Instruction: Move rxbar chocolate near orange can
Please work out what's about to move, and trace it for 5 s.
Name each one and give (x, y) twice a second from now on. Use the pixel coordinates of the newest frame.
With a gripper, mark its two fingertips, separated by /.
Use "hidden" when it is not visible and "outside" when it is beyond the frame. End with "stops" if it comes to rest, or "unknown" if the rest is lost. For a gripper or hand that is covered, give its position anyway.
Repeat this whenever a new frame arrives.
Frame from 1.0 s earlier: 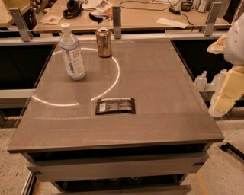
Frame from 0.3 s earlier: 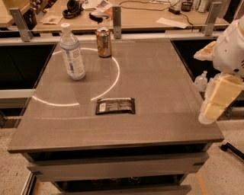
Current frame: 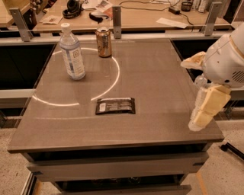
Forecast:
robot gripper with yellow fingers: (181, 64)/(193, 128) (167, 68)/(179, 130) (153, 69)/(161, 128) (145, 71)/(150, 128) (138, 73)/(139, 128) (131, 75)/(130, 128) (126, 78)/(125, 129) (121, 81)/(120, 129) (116, 88)/(115, 126) (114, 93)/(114, 121) (114, 93)/(114, 115)

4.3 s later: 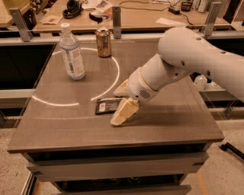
black rxbar chocolate bar: (115, 106) (116, 104) (116, 103) (117, 96) (119, 78) (125, 66) (127, 60) (126, 57) (127, 52) (128, 48) (128, 48)
robot gripper with yellow fingers: (114, 93)/(114, 123) (114, 93)/(114, 117) (114, 93)/(114, 111) (115, 86)/(115, 101) (119, 68)/(117, 83) (125, 56)/(122, 70) (127, 50)/(123, 64) (127, 48)/(122, 61) (128, 43)/(122, 56) (129, 39)/(122, 50) (130, 39)/(122, 50)

